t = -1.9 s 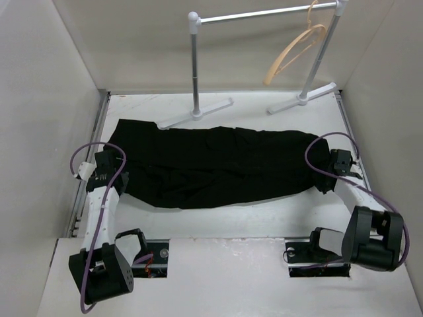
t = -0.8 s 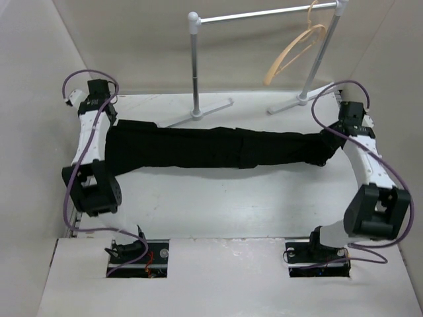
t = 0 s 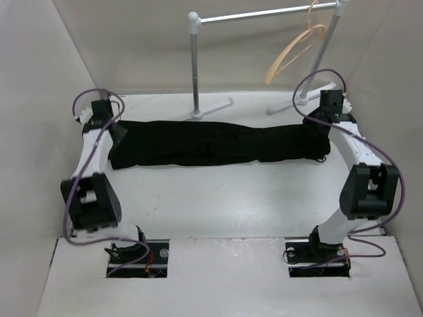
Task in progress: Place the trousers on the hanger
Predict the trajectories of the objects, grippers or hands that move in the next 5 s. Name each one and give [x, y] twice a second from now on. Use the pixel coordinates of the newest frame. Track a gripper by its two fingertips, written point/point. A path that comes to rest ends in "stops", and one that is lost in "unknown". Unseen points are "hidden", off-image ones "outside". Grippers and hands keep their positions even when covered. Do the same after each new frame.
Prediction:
black trousers: [215, 143] [215, 143] [216, 143] [218, 157] [217, 167] [214, 170] stops
robot's left gripper: [115, 147]/[122, 137] [131, 168]/[134, 156] [128, 155]/[129, 152] [110, 156]/[110, 154] [107, 183]/[109, 174] [122, 165]/[128, 156] [126, 182]/[129, 172] [127, 164]/[131, 154] [160, 163]/[167, 155] [167, 169]/[174, 161] [168, 173]/[176, 166]
robot's right gripper: [306, 123]/[307, 124] [299, 147]/[305, 159] [318, 155]/[318, 157] [327, 153]/[328, 153] [327, 175]/[330, 189] [312, 154]/[314, 157] [277, 173]/[278, 174] [294, 160]/[299, 167] [319, 175]/[322, 185] [330, 174]/[335, 195] [325, 172]/[327, 181]

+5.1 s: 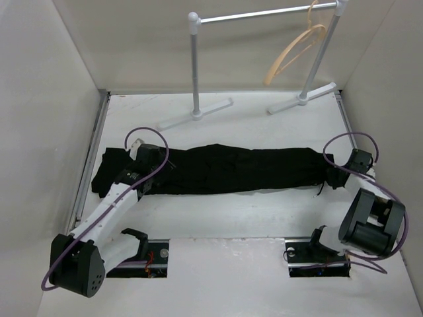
black trousers: [213, 170] [254, 164] [256, 159] [217, 175] [217, 175] [216, 176] [213, 178] stops
robot's left gripper: [167, 173]/[174, 166] [177, 172]/[185, 166] [160, 169]/[168, 161] [134, 181]/[140, 171] [164, 167]/[172, 159] [182, 182]/[191, 176] [178, 172]/[186, 166] [184, 188]/[189, 186] [182, 182]/[189, 177] [199, 180]/[206, 176] [176, 182]/[182, 178]
robot's right gripper: [326, 175]/[326, 177] [367, 125]/[368, 128] [297, 100]/[299, 101] [171, 164]/[186, 160] [228, 142]/[232, 143] [247, 185]/[248, 186] [246, 166]/[250, 168] [257, 159]/[257, 160] [259, 146]/[263, 151] [260, 187]/[263, 191] [271, 126]/[272, 127]

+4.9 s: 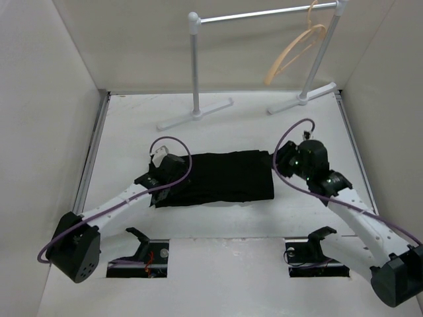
beige clothes hanger: [297, 48] [297, 48] [298, 47] [299, 44] [283, 103] [274, 151] [275, 162] [269, 169] [272, 178] [270, 177] [268, 175]
robot's left gripper: [182, 183]/[189, 179] [163, 175]/[171, 170] [165, 175]/[172, 170] [168, 172]/[178, 167] [198, 123]/[210, 118] [259, 147]/[273, 147] [269, 152]/[278, 152] [272, 162]/[275, 161] [269, 172]/[272, 172] [266, 175]/[268, 174] [264, 175]/[267, 174]
robot's right gripper: [263, 159]/[267, 162] [289, 59]/[297, 67] [277, 59]/[279, 62] [281, 48]/[282, 49] [272, 104]/[273, 104] [262, 164]/[263, 164] [264, 174]/[265, 174] [266, 180]/[274, 182] [275, 174]/[276, 174] [271, 169]/[276, 173] [267, 170]/[270, 173]

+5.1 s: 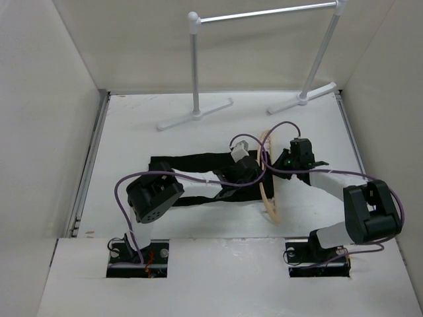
black trousers: [211, 178] [223, 175] [224, 175] [230, 170] [239, 158] [242, 158] [245, 148] [252, 145] [275, 102] [276, 79] [278, 82]
beige clothes hanger: [268, 175] [243, 178] [223, 184] [223, 175] [231, 153] [235, 150] [238, 144] [253, 137] [277, 82] [283, 49] [284, 50]
robot's left gripper: [263, 175]/[266, 174] [240, 177]/[243, 176] [218, 182]/[221, 182] [221, 171]/[224, 171] [232, 141]/[236, 141] [239, 140]/[242, 141] [238, 139]/[242, 139] [217, 128]/[232, 125] [179, 165]/[201, 155] [172, 178]/[193, 167] [173, 179]/[194, 168]
robot's right gripper: [268, 170]/[268, 170] [280, 162]/[280, 162] [282, 167]/[282, 167] [277, 165]/[282, 169] [272, 146]/[277, 148] [222, 176]/[231, 173] [220, 170]/[221, 170] [236, 158]/[237, 158] [262, 72]/[263, 72] [265, 55]/[265, 56] [266, 56]/[266, 56]

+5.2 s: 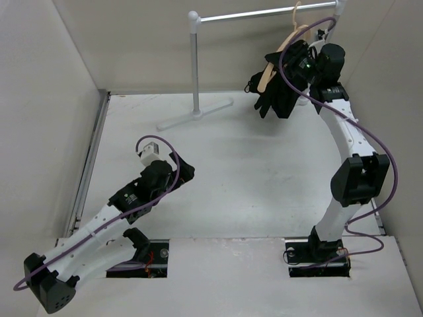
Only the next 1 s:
robot's left gripper: [172, 179]/[193, 167] [162, 178]/[182, 164] [165, 171]/[187, 159]
robot's right gripper: [267, 56]/[268, 57] [275, 45]/[282, 56] [294, 93]/[308, 105]

